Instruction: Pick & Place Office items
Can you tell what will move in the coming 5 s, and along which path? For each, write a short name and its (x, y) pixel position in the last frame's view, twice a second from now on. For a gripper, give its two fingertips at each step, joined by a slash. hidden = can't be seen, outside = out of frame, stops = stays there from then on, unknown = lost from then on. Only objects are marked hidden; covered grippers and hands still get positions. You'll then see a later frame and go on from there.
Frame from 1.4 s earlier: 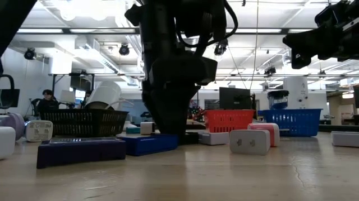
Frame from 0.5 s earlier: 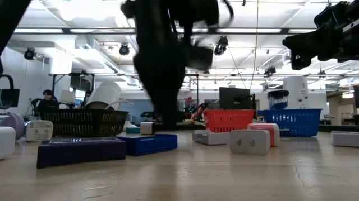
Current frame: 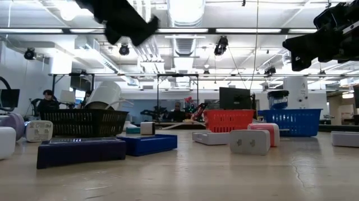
small black rectangular device: (145, 31) (127, 29) (110, 27) (105, 22) (155, 6) (214, 66) (228, 112) (227, 123) hidden hidden hidden
robot's left gripper: (147, 36)/(146, 28) (103, 21)/(98, 13) (95, 33)/(89, 26) (101, 20)/(98, 12) (159, 12)/(161, 7) (218, 74)/(221, 73) (231, 118)/(234, 119) (226, 123)/(230, 124) (211, 71)/(215, 66) (165, 8)/(165, 8) (121, 24)/(121, 24)

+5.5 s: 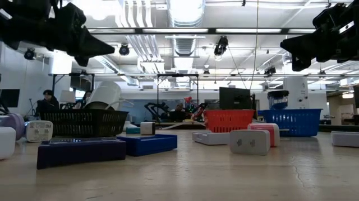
white charger with black face: (148, 128) (148, 128) (148, 128) (148, 128) (148, 128) (148, 128) (148, 128) (148, 122) (146, 74) (118, 42) (104, 42)
robot's left gripper: (114, 50)/(114, 50) (113, 60)/(113, 60) (119, 44)/(119, 44) (138, 78)/(138, 78) (153, 116)/(151, 118) (153, 127)/(149, 131) (154, 129)/(152, 130) (154, 121)/(152, 122) (152, 72)/(149, 70) (123, 40)/(119, 36) (98, 31)/(91, 26)

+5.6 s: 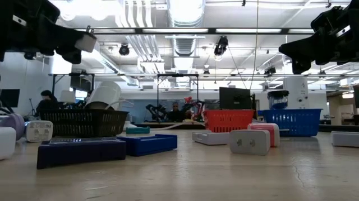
white charger with black face: (86, 42) (90, 59) (94, 77) (97, 88) hidden hidden hidden hidden hidden hidden hidden
robot's left gripper: (91, 41)/(83, 36) (92, 51)/(86, 46) (97, 63)/(95, 59) (103, 104)/(102, 103) (99, 126)/(97, 127) (106, 104)/(103, 103) (122, 39)/(122, 39) (111, 53)/(110, 53) (106, 54)/(106, 53) (110, 32)/(110, 32) (112, 34)/(111, 33)
robot's right gripper: (281, 48)/(280, 49) (281, 48)/(280, 49) (280, 48)/(279, 50) (280, 49)/(279, 50) (280, 49)/(279, 50) (280, 50)/(279, 51) (280, 51)/(279, 52) (280, 47)/(279, 49) (279, 46)/(278, 48) (280, 27)/(279, 28) (279, 29)/(278, 30)

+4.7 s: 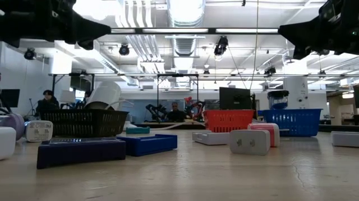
pink hourglass timer: hidden hidden hidden hidden hidden hidden hidden hidden hidden (335, 80) (218, 1)
robot's left gripper: (110, 30)/(110, 30) (111, 34)/(111, 33) (111, 35)/(111, 35) (111, 39)/(110, 39) (110, 43)/(110, 42) (110, 42)/(110, 42) (110, 43)/(110, 42) (110, 42)/(110, 42) (110, 43)/(110, 42) (110, 42)/(110, 42) (106, 23)/(105, 22)
robot's right gripper: (279, 29)/(278, 31) (279, 29)/(278, 30) (277, 28)/(277, 29) (313, 50)/(314, 51) outside outside outside outside outside (338, 85)/(332, 89) outside

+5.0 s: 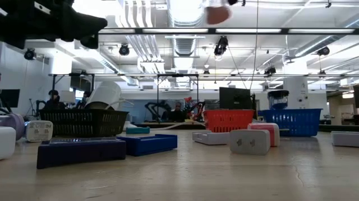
pink hourglass timer: (218, 1) (197, 28) (244, 8) (266, 11) (276, 20) (273, 23) (237, 10) (204, 14) (186, 20) (179, 21) (176, 24)
robot's left gripper: (106, 23)/(105, 22) (111, 28)/(104, 24) (113, 31)/(105, 26) (118, 40)/(111, 36) (119, 43)/(113, 40) (121, 36)/(115, 33) (147, 36)/(142, 31) (179, 40)/(177, 32) (187, 35)/(185, 26) (185, 37)/(184, 32) (184, 39)/(182, 35)
robot's right gripper: outside (195, 9)/(193, 17) outside outside outside/(278, 7) (277, 6)/(272, 14) outside outside/(199, 1) outside/(184, 4) outside/(176, 2) outside/(176, 4)

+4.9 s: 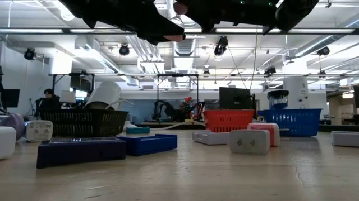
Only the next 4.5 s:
pink hourglass timer: (177, 22) (171, 32) (164, 39) (164, 39) (164, 39) (164, 39) (170, 20) hidden hidden (277, 2)
robot's left gripper: (185, 38)/(183, 34) (172, 48)/(169, 46) (164, 54)/(160, 53) (164, 55)/(160, 53) (163, 56)/(159, 55) (164, 54)/(160, 53) (155, 30)/(144, 20) (115, 11)/(107, 2) (98, 15)/(97, 15) (98, 15)/(98, 14)
robot's right gripper: outside/(176, 2) (177, 5)/(175, 15) (178, 17)/(176, 26) (172, 20)/(171, 27) (175, 20)/(173, 26) (175, 18)/(174, 24) (180, 4)/(178, 13) outside outside outside

